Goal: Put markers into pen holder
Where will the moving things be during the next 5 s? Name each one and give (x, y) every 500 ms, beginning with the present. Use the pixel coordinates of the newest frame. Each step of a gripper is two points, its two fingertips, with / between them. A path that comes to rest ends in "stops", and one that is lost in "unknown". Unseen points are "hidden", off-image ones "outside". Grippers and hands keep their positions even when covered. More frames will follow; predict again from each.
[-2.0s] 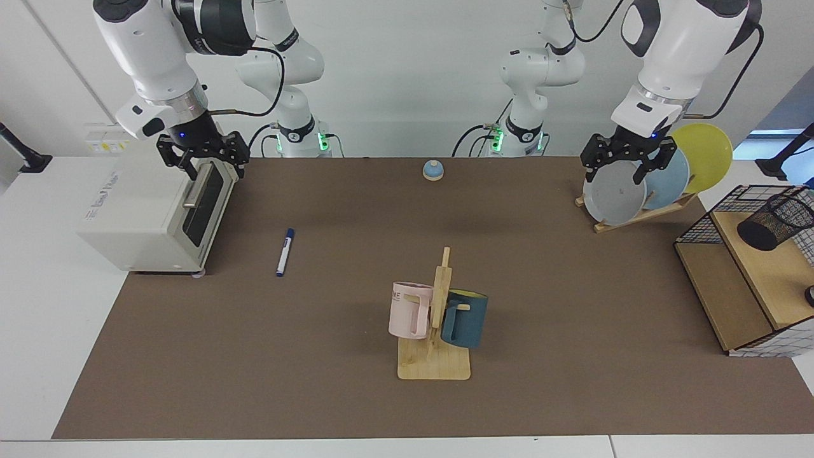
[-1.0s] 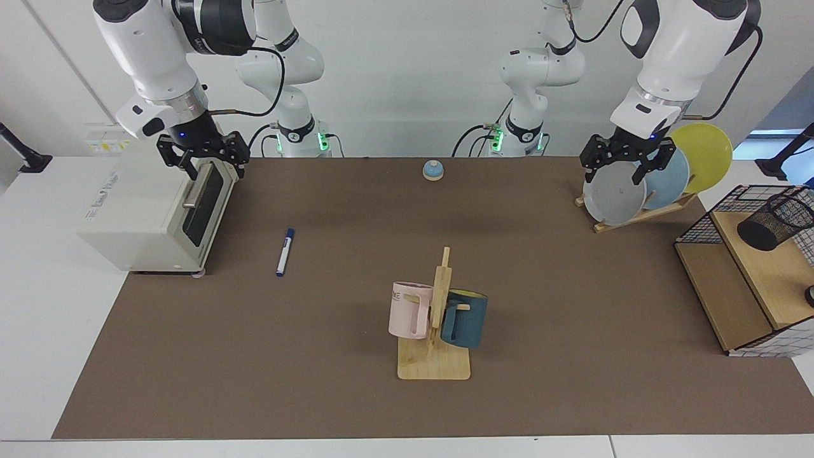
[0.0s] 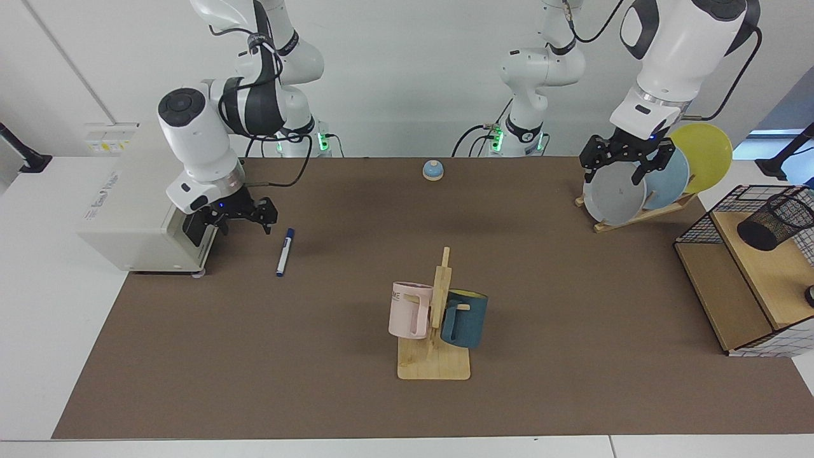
white marker with blue cap: (285, 252) (285, 252) (285, 252) (285, 252) (282, 253) (290, 251) (324, 237) (358, 217) (399, 186) (426, 170) (462, 173)
robot's left gripper: (589, 181)/(633, 183) (589, 181)/(633, 183) (588, 181)/(632, 183) (588, 181)/(632, 183) (588, 181)/(632, 183) (588, 181)/(632, 183) (587, 178)/(632, 187) (583, 172)/(622, 196) (566, 168)/(592, 199) (533, 150)/(553, 183) (499, 131)/(516, 164)
robot's right gripper: (229, 234)/(268, 233) (251, 255)/(287, 255) (261, 259)/(294, 260) (264, 262)/(295, 263) (272, 265)/(287, 265) (283, 263)/(289, 264) (313, 249)/(318, 251) (346, 229)/(351, 232) (387, 193)/(391, 197) (408, 182)/(411, 186) (446, 185)/(448, 189)

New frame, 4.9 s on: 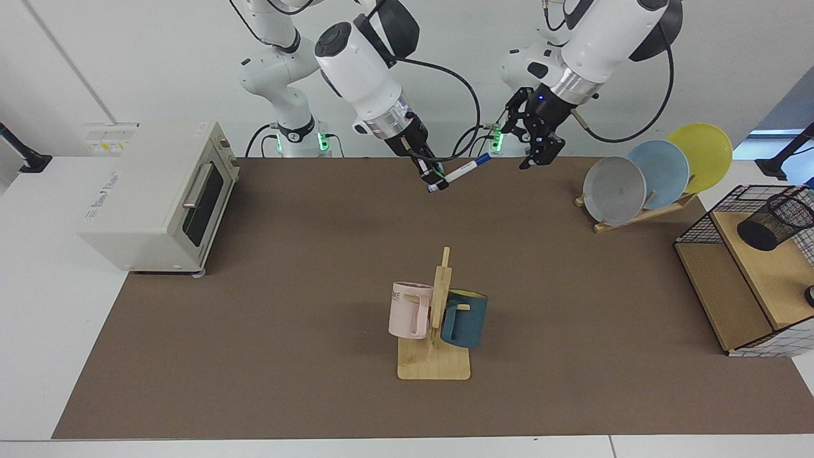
white marker with blue cap: (459, 172) (473, 179) (473, 179) (476, 179) (485, 181) (530, 191) (636, 197) (736, 181) (797, 179) hidden (811, 219)
robot's left gripper: (505, 135)/(522, 168) (485, 129)/(499, 159) (483, 148)/(496, 176) (490, 168)/(493, 174) (491, 168)/(494, 174) (541, 177)/(545, 183) (649, 181)/(656, 186) (755, 153)/(765, 156) outside outside outside
robot's right gripper: (442, 183)/(444, 187) (457, 189)/(459, 193) (457, 189)/(458, 194) (458, 188)/(459, 193) (458, 187)/(460, 194) (450, 178)/(456, 203) (408, 172)/(430, 192) (323, 174)/(354, 186) (251, 188)/(289, 193) (235, 192)/(278, 191) (231, 192)/(275, 188)

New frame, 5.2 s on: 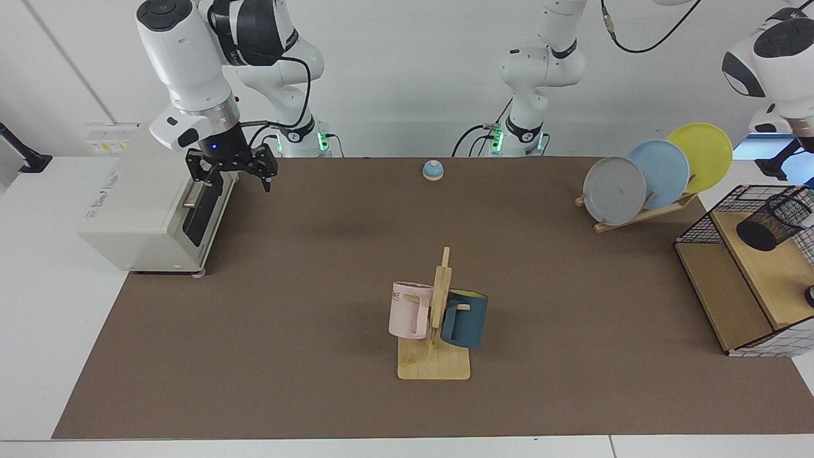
white marker with blue cap: (811, 219) hidden hidden (794, 218) (780, 224) stops
robot's left gripper: outside outside outside outside (756, 192)/(777, 224) (633, 203)/(667, 228) (588, 205)/(630, 219) (591, 198)/(636, 202) (605, 175)/(649, 176) (599, 170)/(643, 172) (600, 188)/(644, 191)
robot's right gripper: (223, 193)/(268, 189) (214, 193)/(259, 191) (214, 193)/(259, 190) (216, 189)/(260, 187) (216, 190)/(260, 186) (217, 190)/(261, 186) (223, 179)/(266, 175) stops

